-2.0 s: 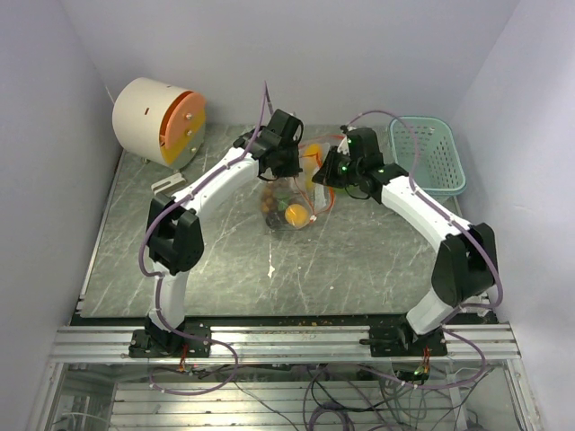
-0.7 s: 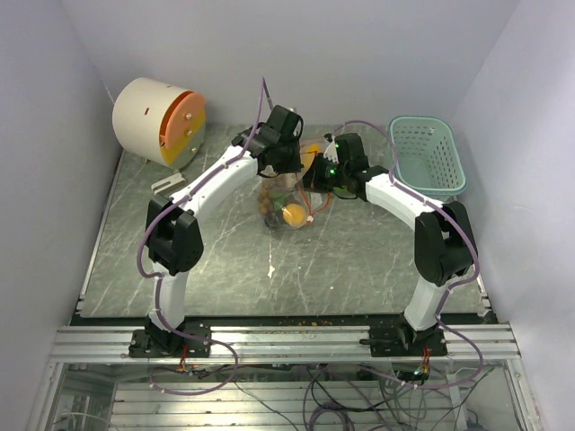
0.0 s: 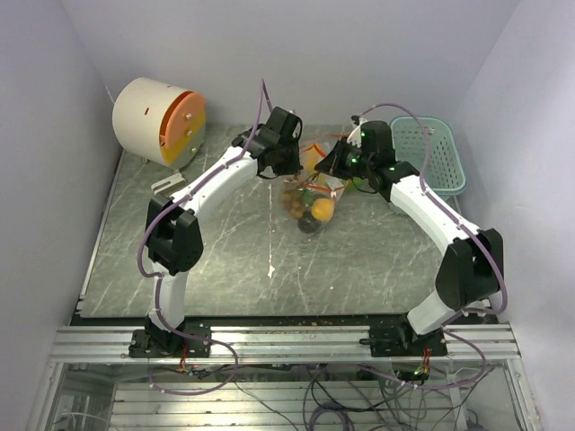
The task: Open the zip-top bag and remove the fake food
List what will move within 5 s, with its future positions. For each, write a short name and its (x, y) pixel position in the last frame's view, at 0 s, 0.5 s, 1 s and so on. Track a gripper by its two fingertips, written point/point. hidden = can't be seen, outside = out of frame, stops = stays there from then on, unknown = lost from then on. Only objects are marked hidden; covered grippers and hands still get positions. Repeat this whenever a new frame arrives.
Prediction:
clear zip-top bag with orange zipper: (311, 198) (311, 195) (308, 197) (307, 198) (308, 197) (314, 190) (321, 181) (321, 180) (327, 168) (324, 167) (317, 171)
bunch of brown longan fruit with leaves: (296, 199) (294, 211) (294, 211) (292, 210) (295, 209) (307, 195) (321, 177) (322, 171) (328, 154) (320, 151) (311, 159)
round orange fruit: (323, 209) (323, 213) (324, 213) (324, 217) (325, 216) (328, 213) (331, 209) (330, 206) (339, 187) (337, 186) (330, 194)
white mushroom with brown cap: hidden (293, 192) (292, 192) (290, 192) (291, 192) (296, 191) (301, 190) (304, 189) hidden hidden hidden
robot's left gripper: (301, 172)/(301, 172) (300, 175)/(301, 175) (299, 175)/(300, 175) (299, 175)/(300, 175) (298, 177)/(299, 177) (299, 177)/(300, 177) (300, 176)/(301, 176) (300, 176)/(301, 176) (303, 170)/(304, 170) (301, 170)/(302, 170) (286, 177)/(298, 175)
robot's right gripper: (317, 167)/(317, 167) (330, 154)/(330, 154) (314, 188)/(323, 191) (309, 204)/(314, 205) (314, 202)/(314, 202) (322, 175)/(322, 175) (331, 160)/(331, 160) (334, 146)/(334, 146) (345, 122)/(345, 122) (327, 122)/(327, 122) (321, 144)/(321, 144)

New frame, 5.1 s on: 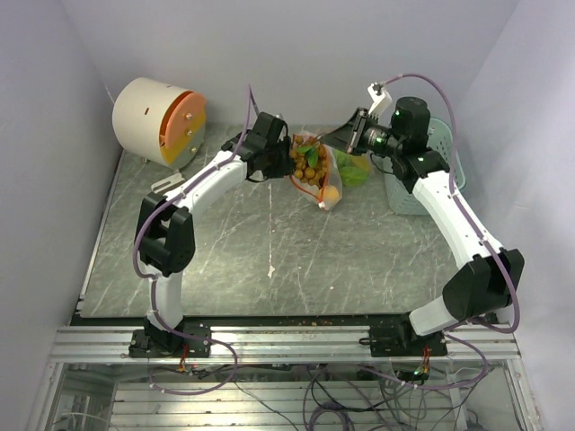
clear zip-top bag with orange zipper: (316, 171) (314, 160) (305, 173) (305, 169) (304, 167) (296, 170) (287, 173) (279, 176) (277, 174) (274, 165) (274, 165)
bunch of brown longan fruit with leaves: (309, 160) (303, 144) (300, 150) (298, 136) (298, 135) (305, 130) (312, 124) (320, 119) (408, 112) (433, 147) (419, 173)
round orange fruit: (329, 195) (331, 174) (313, 198) (315, 188) (315, 186) (306, 190) (297, 195) (288, 199) (286, 197) (281, 190) (281, 191)
round black fruit: hidden hidden hidden hidden hidden hidden hidden (278, 211) (276, 209) (270, 200) (270, 198)
dark purple fruit: hidden hidden (307, 182) hidden hidden hidden hidden (279, 189) (278, 188) (275, 179) (277, 179)
robot's left gripper: (284, 176)/(300, 174) (281, 164)/(300, 160) (276, 166)/(297, 161) (282, 165)/(295, 162) (287, 169)/(288, 169) (287, 161)/(287, 161) (284, 162)/(285, 162) (278, 165)/(278, 165) (273, 164)/(274, 164) (271, 155)/(271, 154) (269, 161)/(269, 161)
robot's right gripper: (321, 139)/(321, 139) (319, 120)/(319, 120) (322, 126)/(322, 126) (332, 115)/(332, 115) (333, 116)/(333, 116) (298, 151)/(298, 151) (291, 164)/(291, 164) (350, 113)/(350, 113) (431, 98)/(431, 98) (443, 137)/(443, 137) (413, 150)/(431, 156)

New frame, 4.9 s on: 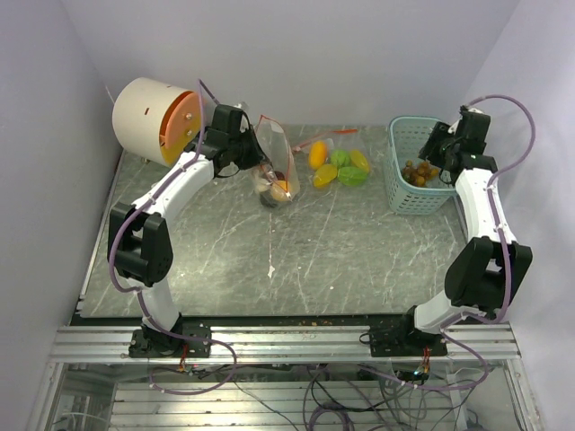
clear zip-top bag with orange zipper: (274, 165) (274, 166) (275, 166) (276, 167) (284, 167) (292, 168) (300, 168) (296, 168) (297, 168) (300, 176) (300, 191)
round orange fruit: (280, 190) (282, 192) (283, 192) (284, 192) (288, 192) (292, 192) (296, 191) (296, 188) (296, 189) (295, 198) (297, 212)
round black fruit: (270, 198) (270, 198) (270, 198) (270, 198) (272, 196) (274, 194) (277, 192) (277, 192) (277, 191) (276, 200) (277, 214)
dark purple fruit: (277, 179) (277, 179) (277, 179) (278, 179) (281, 179) (284, 180) (287, 180) (290, 175) (293, 173) (292, 182) (292, 195)
white mushroom with brown cap: (262, 181) (262, 181) (262, 181) (262, 181) (267, 178) (272, 175) (276, 172) (275, 172) (276, 170) (275, 178) (276, 192)
robot's left gripper: (269, 161)/(269, 161) (268, 165)/(269, 165) (270, 162)/(271, 162) (271, 164)/(271, 164) (266, 163)/(277, 159) (252, 156)/(272, 149) (257, 189)/(275, 180) (267, 187)/(275, 183) (273, 180)/(273, 180) (269, 188)/(269, 188) (271, 204)/(272, 204)
robot's right gripper: (421, 151)/(435, 157) (325, 123)/(345, 121) (279, 154)/(295, 149) (274, 155)/(294, 149) (287, 163)/(288, 162) (326, 168)/(338, 170) (337, 160)/(337, 160) (332, 149)/(332, 149) (326, 142)/(326, 142) (322, 165)/(322, 165) (307, 192)/(309, 192)

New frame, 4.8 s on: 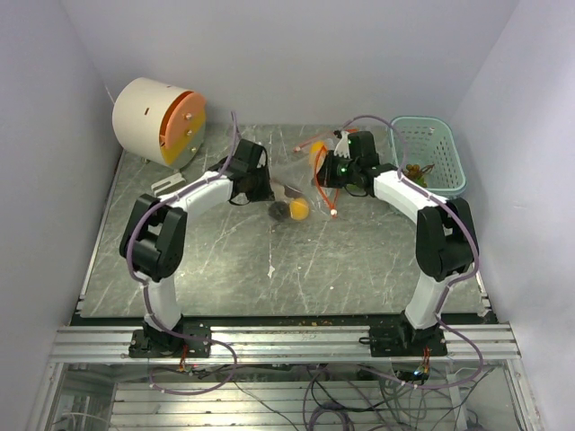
clear zip-top bag with orange zipper: (303, 186) (294, 203) (290, 211) (286, 216) (289, 216) (294, 214) (287, 212) (286, 213) (290, 218) stops
round orange fruit: (298, 208) (292, 221) (288, 229) (289, 235) (323, 198) (367, 148) (400, 165) (410, 183) hidden (410, 183) (410, 183)
round black fruit: (279, 211) (273, 221) (269, 224) (266, 227) (264, 228) (263, 228) (258, 220) (267, 220) (287, 228) (294, 229) (294, 229)
dark purple fruit: (293, 192) (290, 201) (291, 205) (289, 209) (290, 211) (293, 212) (285, 210) (283, 211) (289, 212) stops
white mushroom with brown cap: (277, 189) (275, 197) (275, 201) (275, 201) (275, 204) (274, 207) (270, 198) (269, 196) (271, 202) stops
robot's left gripper: (273, 198)/(274, 198) (268, 208)/(269, 208) (268, 210)/(268, 210) (267, 215)/(268, 215) (264, 215)/(265, 215) (261, 214)/(262, 214) (257, 202)/(257, 202) (256, 189)/(256, 189) (256, 198)/(257, 198) (257, 206)/(258, 206) (258, 207)/(258, 207)
robot's right gripper: (312, 182)/(312, 182) (293, 204)/(298, 204) (289, 218)/(303, 218) (279, 238)/(293, 235) (295, 224)/(307, 221) (356, 147)/(370, 150) (408, 153)/(423, 162) (409, 162)/(433, 175) (356, 176)/(361, 177) (320, 217)/(327, 217) (296, 224)/(306, 223)

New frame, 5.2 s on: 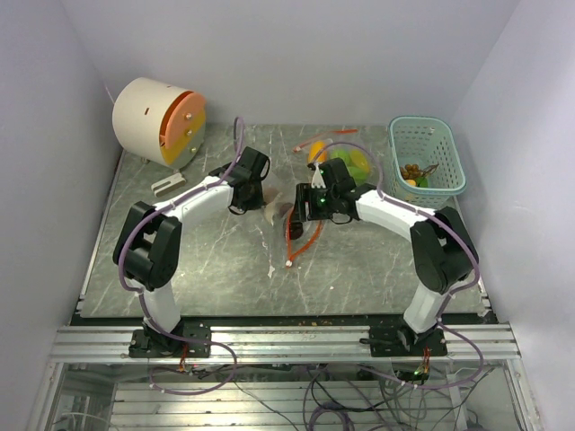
clear zip-top bag with orange zipper: (290, 222) (288, 223) (288, 221) (289, 220) (289, 219) (289, 218) (290, 218) (290, 218) (290, 214) (287, 208) (287, 204)
round black fruit: (294, 229) (291, 226) (301, 214) (340, 194) (380, 174) (406, 161) stops
dark purple fruit: (287, 212) (287, 211) (288, 210) (289, 209) (290, 207) (291, 207) (291, 207) (291, 207) (290, 201) (282, 196) (277, 195)
robot's right gripper: (291, 219)/(305, 218) (281, 236)/(299, 232) (295, 220)/(310, 217) (376, 148)/(392, 153) (403, 156)/(427, 168) (369, 156)/(392, 162) (321, 203)/(334, 203) (307, 217)/(317, 218) (293, 202)/(304, 203) (279, 201)/(296, 202) (275, 198)/(293, 197)

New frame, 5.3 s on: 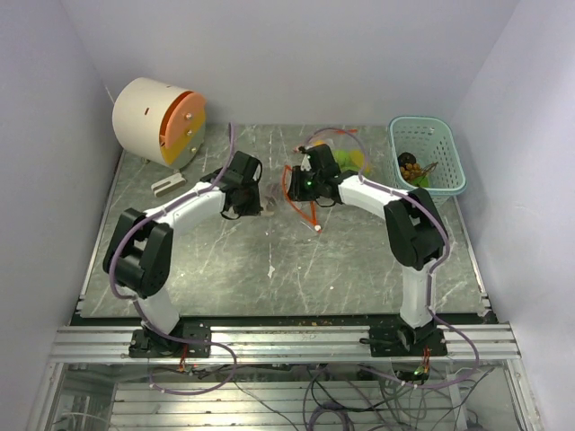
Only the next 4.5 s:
clear zip-top bag with orange zipper: (287, 202) (285, 201) (280, 200) (279, 200) (279, 199) (279, 199) (294, 199) (302, 199) stops
dark purple fruit: (275, 194) (272, 193) (271, 192) (271, 191) (271, 188) (275, 188) (293, 185) (294, 188) (289, 191) (288, 192)
white mushroom with brown cap: (261, 206) (257, 207) (255, 207) (253, 205) (252, 203) (256, 203) (268, 205) stops
robot's left gripper: (256, 213)/(260, 212) (258, 188)/(267, 187) (258, 195)/(258, 195) (260, 199)/(260, 199) (262, 197)/(263, 197) (269, 198)/(269, 198) (269, 201)/(270, 201) stops
robot's right gripper: (287, 198)/(291, 198) (303, 190)/(303, 190) (290, 198)/(290, 198) (284, 196)/(288, 197) (273, 183)/(285, 187) (266, 185)/(277, 188) (281, 190)/(290, 193) (329, 156)/(334, 159) (309, 170)/(314, 172) (299, 193)/(300, 193)

